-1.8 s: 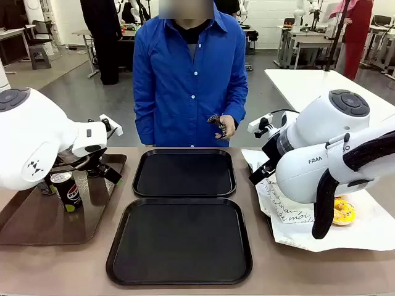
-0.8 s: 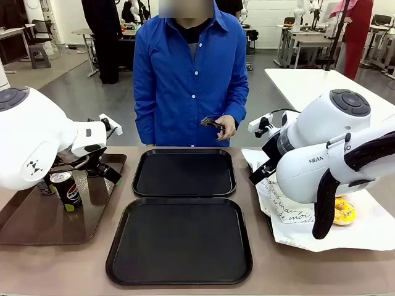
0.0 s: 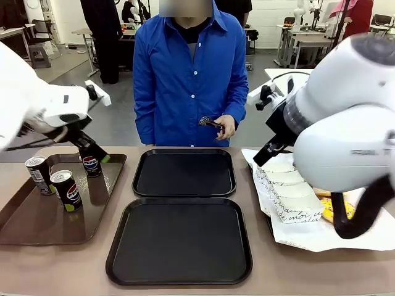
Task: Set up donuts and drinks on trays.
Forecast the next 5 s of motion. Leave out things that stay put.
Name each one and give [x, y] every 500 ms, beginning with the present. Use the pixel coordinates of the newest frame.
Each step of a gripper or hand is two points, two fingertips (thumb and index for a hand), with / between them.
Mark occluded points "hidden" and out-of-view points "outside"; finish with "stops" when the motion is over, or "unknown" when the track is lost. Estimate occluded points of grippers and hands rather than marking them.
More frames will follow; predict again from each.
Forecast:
metal tongs: [214, 126] [214, 126] [215, 125] [214, 125] [214, 125] [217, 127] [236, 126] [266, 125] [294, 134] [323, 144] [323, 137]
chocolate glazed donut: hidden [307, 165] [307, 165] [307, 165] [307, 165] [307, 165] [307, 165] [307, 165] [306, 165] [304, 165] [306, 151]
hand on the left: [154, 154]/[151, 162] [154, 154]/[151, 162] [154, 154]/[151, 162] [154, 154]/[151, 162] [154, 154]/[151, 162] [154, 154]/[151, 162] [154, 154]/[151, 162] [155, 154]/[152, 162] [156, 154]/[153, 162] [158, 154]/[155, 162] [161, 149]/[156, 155]
hand on the right: [214, 122]/[217, 136] [214, 122]/[217, 136] [215, 121]/[217, 136] [215, 121]/[216, 136] [215, 121]/[215, 137] [217, 121]/[218, 137] [237, 119]/[240, 134] [268, 118]/[274, 131] [295, 125]/[303, 136] [321, 132]/[331, 142] [321, 128]/[332, 136]
robot's left gripper: [107, 160]/[87, 144] [56, 159]/[36, 142] [62, 156]/[43, 144] [5, 107]/[12, 127] outside outside outside stops
robot's right gripper: [280, 144]/[257, 162] [336, 167]/[309, 191] [329, 161]/[300, 177] [381, 137]/[365, 117] outside outside outside outside outside outside outside

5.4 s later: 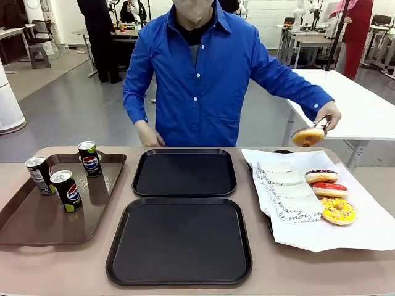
metal tongs: [318, 128] [301, 133] [292, 130] [280, 123] [241, 116] [209, 117] [212, 113] [224, 109] [240, 111] [243, 110] [232, 108]
chocolate glazed donut: [308, 137] [315, 133] [304, 129] [285, 117] [229, 107] [185, 117] [175, 126] [178, 138] [202, 165] [212, 175] [212, 175]
white paper holder with script: [277, 170] [277, 170] [275, 168] [238, 157] [177, 143] [174, 141] [175, 141] [180, 146] [202, 171] [211, 181] [211, 181]
hand on the left: [164, 144]/[158, 149] [221, 146]/[222, 150] [256, 156]/[260, 167] [224, 148]/[225, 158] [169, 130]/[165, 142] [165, 126]/[161, 137] [164, 125]/[162, 137] [168, 131]/[167, 143] [188, 159]/[189, 170] [173, 149]/[173, 157] [147, 145]/[144, 151]
hand on the right: [315, 121]/[327, 129] [293, 129]/[301, 136] [282, 127]/[290, 133] [273, 122]/[277, 130] [245, 116]/[244, 126] [221, 117]/[222, 124] [222, 114]/[223, 124] [230, 111]/[228, 125] [239, 113]/[236, 125] [239, 114]/[236, 126] [228, 114]/[226, 125]
robot's left gripper: outside outside [16, 141]/outside [68, 171]/[32, 173] [71, 170]/[36, 172] [71, 168]/[37, 169] [75, 168]/[43, 168] [76, 174]/[44, 174] [77, 180]/[45, 181] [76, 187]/[50, 188] [74, 188]/[62, 189]

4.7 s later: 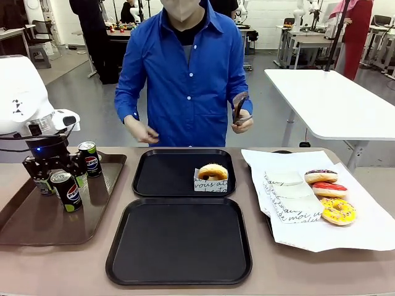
black Pepsi can: [66, 191] [68, 192] [48, 181] [31, 173] [25, 171] [29, 172] [66, 179] [120, 181] [81, 176] [41, 177] [29, 180]
metal tongs: [240, 110] [227, 107] [227, 108] [233, 111] [246, 113] [254, 113] [260, 111] [263, 113] [288, 122] [331, 140] [341, 146]
white paper holder with script: [285, 183] [285, 183] [285, 183] [285, 183] [285, 183] [285, 183] [285, 183] [246, 157] [175, 146] [166, 139] [170, 137]
hand on the left: [158, 135]/[156, 141] [139, 151]/[136, 158] [139, 153]/[135, 160] [144, 151]/[139, 157] [159, 121]/[160, 131] [238, 142]/[239, 152] [272, 173]/[275, 184] [233, 147]/[234, 158] [169, 134]/[162, 146] [161, 127]/[154, 139] [165, 125]/[158, 137]
hand on the right: [236, 115]/[233, 126] [223, 113]/[220, 125] [222, 113]/[220, 125] [228, 114]/[225, 126] [239, 115]/[237, 127] [246, 114]/[245, 126] [250, 111]/[253, 123] [253, 114]/[256, 125] [281, 121]/[287, 132] [330, 130]/[344, 142] [343, 136]/[353, 148]
robot's left gripper: [77, 187]/[57, 188] [71, 189]/[65, 189] [68, 181]/[48, 182] [35, 164]/[10, 164] [36, 165]/[10, 165] [41, 167]/[16, 167] [74, 175]/[52, 173] [126, 178]/[109, 175] [103, 170]/[87, 167] [39, 171]/[22, 168] [33, 174]/[16, 171]

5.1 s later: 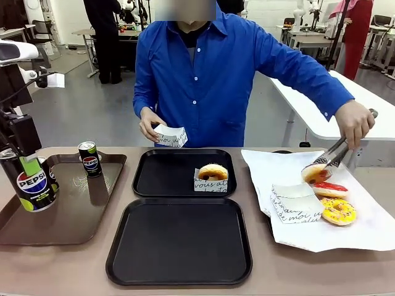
black Pepsi can: [28, 180] [59, 173] [96, 164] [127, 158] [104, 154] [28, 139] [25, 138] [51, 140] [110, 155] [140, 166] [143, 170]
metal tongs: [341, 147] [298, 134] [251, 124] [225, 117] [239, 106] [252, 105] [250, 107] [236, 107] [225, 103] [232, 107] [259, 119]
chocolate donut with pink sprinkles: [317, 174] [272, 154] [221, 134] [192, 128] [202, 163] [216, 233] [216, 249] stops
white paper holder with script: [170, 136] [178, 136] [185, 136] [191, 138] [203, 172] [215, 241] [217, 256] stops
hand on the left: [166, 125]/[159, 136] [171, 125]/[166, 137] [174, 126]/[173, 136] [179, 128]/[180, 138] [187, 160]/[187, 173] [199, 225]/[196, 245] [188, 178]/[185, 189] [151, 151]/[146, 160] [139, 151]/[136, 158] outside outside
hand on the right: [343, 137]/[352, 149] [301, 127]/[307, 137] [255, 121]/[258, 128] [230, 117]/[232, 123] [248, 107]/[248, 116] [260, 106]/[260, 117] [255, 111]/[254, 124] [239, 115]/[234, 125] [226, 112]/[223, 121] [233, 113]/[233, 122] [260, 119]/[266, 129]
robot's left gripper: [33, 174]/[16, 171] [41, 171]/[25, 166] [105, 162]/[90, 155] [135, 157]/[120, 151] [133, 158]/[119, 152] [18, 131]/[5, 127] [31, 135]/[18, 130] [49, 134]/[36, 131] [126, 155]/[111, 150] [150, 164]/[136, 158] [155, 170]/[141, 165]

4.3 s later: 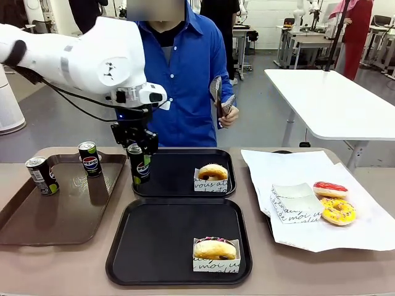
black Pepsi can: [139, 164] [142, 168] [145, 172] [147, 175] stops
metal tongs: [221, 102] [248, 114] [275, 126] [306, 138] [352, 156] [355, 163] [348, 155] [333, 143] [315, 135] [296, 134] [284, 130]
red glazed donut: [330, 189] [330, 189] [330, 189] [330, 189] [330, 189] [327, 187] [323, 179] [314, 161] [306, 144] [301, 135] [299, 124]
hand on the left: outside outside outside outside outside outside outside outside [163, 148]/[160, 155] [187, 134]/[187, 142] [239, 147]/[242, 156]
hand on the right: [222, 110]/[220, 120] [249, 117]/[253, 126] [277, 123]/[286, 132] [308, 130]/[320, 141] [353, 144]/[364, 157] [357, 148]/[368, 164] [347, 140]/[357, 156] [331, 132]/[341, 144] [311, 129]/[320, 137] [286, 129]/[294, 137] [270, 127]/[277, 135]
robot's left gripper: [146, 163]/[131, 158] [152, 168]/[139, 163] [157, 171]/[143, 166] [159, 172]/[139, 165] [160, 169]/[137, 162] [154, 163]/[125, 158] [150, 164]/[120, 160] [151, 163]/[121, 159] [97, 104]/[65, 108] [48, 106]/[18, 110] [34, 129]/[4, 130]

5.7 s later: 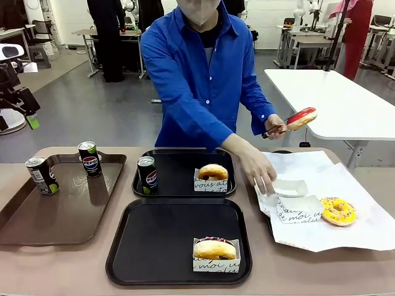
black Pepsi can: [42, 176] [42, 176] [42, 176] [42, 176] [42, 176] [42, 176] [41, 176] [34, 177] [19, 176] [3, 175] [0, 173]
metal tongs: [283, 127] [274, 126] [238, 113] [221, 115] [211, 114] [228, 110] [252, 112] [253, 111] [244, 110] [235, 109] [232, 109]
red glazed donut: [301, 118] [286, 115] [234, 102] [197, 112] [179, 121] [184, 126] [202, 165] [216, 209] [215, 210] stops
white paper holder with script: [288, 189] [222, 146] [172, 135] [177, 133] [180, 131] [188, 137] [206, 177] [219, 219] [218, 220] stops
hand on the left: [275, 177]/[273, 193] [209, 131]/[211, 150] [162, 121]/[160, 135] [165, 122]/[166, 132] [165, 121]/[168, 129] [170, 125]/[173, 135] [186, 160]/[188, 177] [192, 192]/[192, 210] [169, 173]/[167, 186] [145, 155]/[141, 163] [138, 154]/[135, 160]
hand on the right: [269, 125]/[277, 133] [262, 125]/[268, 133] [242, 116]/[236, 128] [226, 116]/[226, 123] [216, 114]/[219, 120] [229, 111]/[229, 120] [243, 112]/[245, 125] [245, 111]/[246, 124] [236, 110]/[236, 123] [226, 109]/[225, 122] [222, 109]/[221, 122]
robot's left gripper: [35, 128]/[6, 130] [43, 139]/[16, 139] [40, 155]/[13, 155] [47, 162]/[21, 161] [51, 169]/[25, 168] [50, 173]/[32, 172] [50, 173]/[34, 172] [43, 169]/[27, 168] outside outside [11, 165]/outside

